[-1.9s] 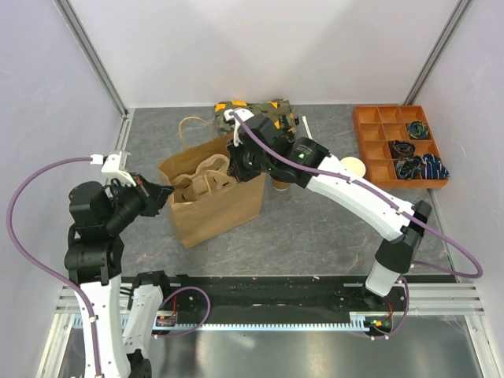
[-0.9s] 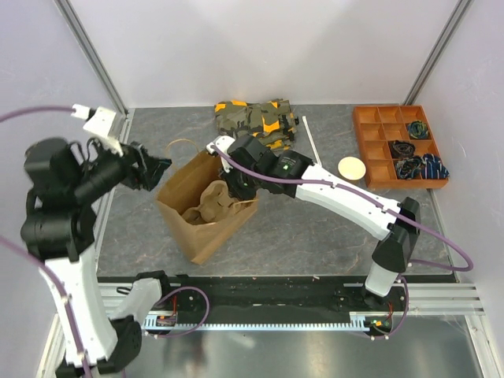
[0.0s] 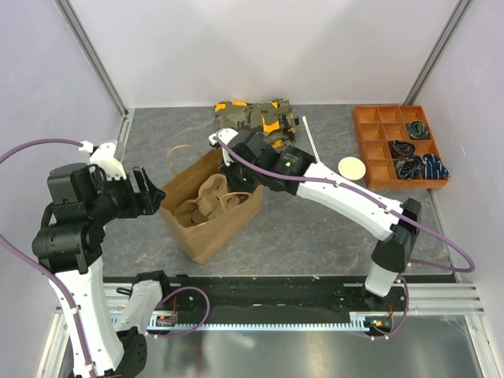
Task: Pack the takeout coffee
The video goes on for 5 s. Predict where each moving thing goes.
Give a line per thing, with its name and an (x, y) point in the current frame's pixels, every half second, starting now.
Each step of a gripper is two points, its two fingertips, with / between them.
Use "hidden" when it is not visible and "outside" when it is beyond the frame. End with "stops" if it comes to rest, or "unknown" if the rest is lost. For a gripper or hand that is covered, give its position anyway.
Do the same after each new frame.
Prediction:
brown paper bag: (211, 202) (209, 195) (209, 194) (209, 190) (210, 187) (208, 189) (206, 185) (205, 189) stops
pulp cup carrier: (207, 203) (207, 195) (205, 194) (204, 190) (208, 188) (208, 193) (207, 190) (203, 188) (202, 190) stops
robot's left gripper: (140, 194)/(164, 192) (164, 210)/(181, 206) (165, 198)/(179, 192) (175, 191)/(175, 191) (183, 197)/(183, 197) (187, 203)/(187, 203) (191, 202)/(191, 202) (192, 199)/(192, 199) (193, 200)/(193, 200) (190, 199)/(190, 199) (183, 195)/(183, 195)
robot's right gripper: (230, 188)/(230, 188) (227, 183)/(227, 183) (226, 183)/(226, 183) (226, 180)/(226, 180) (223, 180)/(223, 180) (220, 188)/(220, 188) (217, 184)/(217, 184) (211, 169)/(211, 169) (214, 185)/(214, 185) stops

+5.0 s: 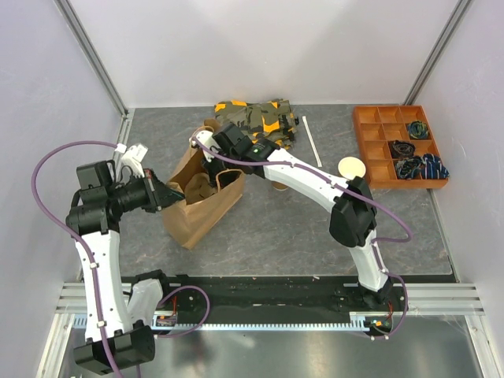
brown paper bag: (204, 190) (204, 189) (206, 187) (209, 187) (210, 186) (210, 183) (210, 180) (207, 180) (206, 178) (207, 178) (210, 181)
pulp cup carrier: (202, 192) (202, 192) (204, 192) (206, 193) (208, 194) (210, 195) (212, 195) (213, 200) hidden hidden hidden
robot's left gripper: (184, 195)/(184, 195) (183, 194)/(183, 194) (183, 194)/(183, 194) (182, 192)/(182, 192) (182, 190)/(182, 190) (182, 188)/(182, 188) (181, 185)/(181, 185) (182, 185)/(182, 185) (181, 186)/(181, 186) (178, 186)/(178, 186) (173, 181)/(173, 181)
robot's right gripper: (213, 184)/(213, 184) (210, 186)/(214, 181) (205, 188)/(217, 175) (209, 189)/(224, 172) (213, 193)/(228, 174) (217, 193)/(232, 174) (219, 193)/(233, 172) (208, 163)/(224, 140) (220, 126)/(241, 107) (225, 130)/(234, 122) (238, 151)/(239, 150)

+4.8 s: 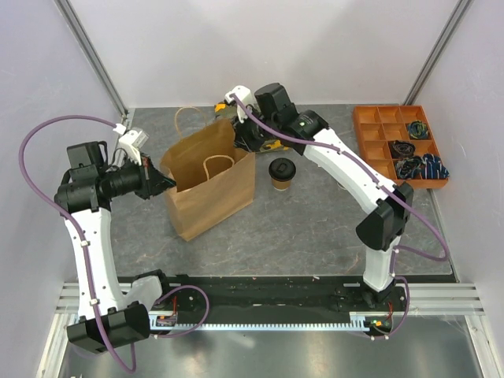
brown paper bag: (209, 178) (212, 184) (216, 197) (220, 204) stops
robot's left gripper: (175, 182)/(175, 182) (174, 191)/(174, 191) (182, 217)/(182, 217) stops
robot's right gripper: (234, 145)/(236, 143) (242, 164)/(243, 162) (248, 197)/(251, 176) (251, 197)/(256, 165) (277, 141)/(302, 126) (279, 170)/(299, 155) (276, 174)/(295, 161) stops

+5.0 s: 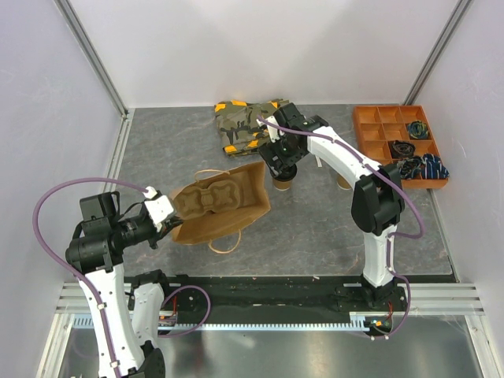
coffee cup with black lid: (283, 175) (285, 176) (285, 176) (284, 176) (284, 177) (284, 177) (282, 165) (280, 152) (277, 138) (265, 153) (255, 162)
robot's right gripper: (274, 175)/(292, 162) (275, 176)/(293, 162) (275, 175)/(293, 161) (276, 175)/(294, 161) (277, 175)/(293, 163) (278, 177)/(293, 165) (279, 176)/(293, 165) (286, 164)/(302, 153) (290, 140)/(308, 123) (274, 161)/(288, 136) (264, 175)/(274, 148)

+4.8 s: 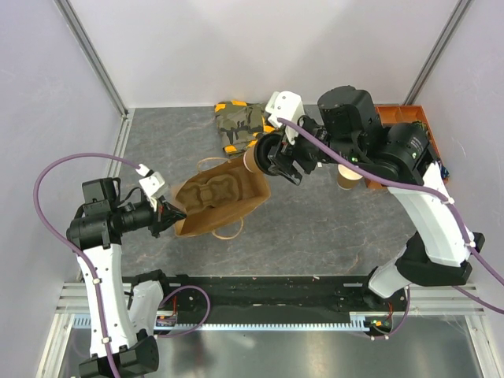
brown paper bag: (221, 196) (222, 197) (221, 197) (218, 186) (225, 206) (227, 209) (228, 209) (226, 199) (225, 196) (224, 193) (224, 191)
pulp cup carrier: (207, 194) (208, 194) (209, 194) (208, 199) (211, 201) stops
coffee cup with black lid: (262, 156) (248, 168) (237, 184) (238, 190) (243, 196) hidden hidden hidden hidden hidden hidden
robot's left gripper: (186, 213)/(186, 213) (186, 213)/(186, 213) (186, 214)/(186, 214) (181, 204)/(190, 216) (170, 166)/(184, 184) (193, 169)/(201, 188) (218, 175)/(218, 175) (215, 157)/(215, 157) (213, 155)/(213, 155) (202, 149)/(202, 149) (195, 151)/(195, 151)
robot's right gripper: (270, 167)/(283, 140) (256, 179)/(264, 152) (244, 193)/(249, 168) (242, 199)/(246, 174) (246, 202)/(249, 177) (249, 201)/(252, 176) (250, 197)/(253, 172) (247, 197)/(251, 172) (237, 198)/(244, 175) (237, 196)/(248, 176) (235, 201)/(245, 182)

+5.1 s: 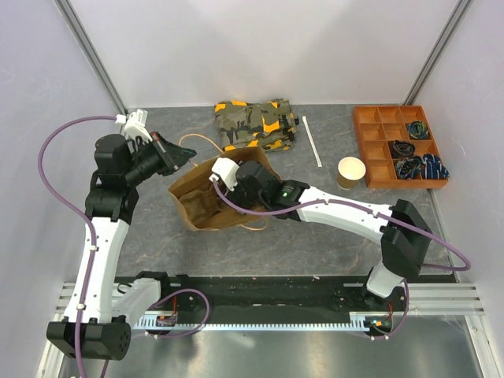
brown paper bag: (224, 191) (221, 188) (217, 189) (212, 187) (208, 185) (206, 183) (207, 184) (213, 189) (217, 194) (224, 194) (249, 202)
pulp cup carrier: (213, 199) (213, 198) (213, 199) hidden hidden hidden hidden hidden hidden hidden (242, 213)
robot's left gripper: (194, 151)/(194, 151) (189, 151)/(189, 151) (190, 163)/(190, 163) (186, 168)/(186, 168) (175, 158)/(175, 158) (172, 156)/(172, 156) (174, 156)/(174, 156) (190, 176)/(190, 176) (195, 184)/(195, 184) (196, 180)/(196, 180) (195, 176)/(203, 193)
robot's right gripper: (233, 200)/(243, 181) (229, 195)/(240, 177) (231, 202)/(239, 183) (227, 199)/(232, 180) (225, 196)/(229, 178) (224, 195)/(227, 177) (224, 195)/(227, 177) (232, 199)/(233, 180) (234, 200)/(234, 180) (247, 202)/(245, 183) (270, 212)/(267, 193)

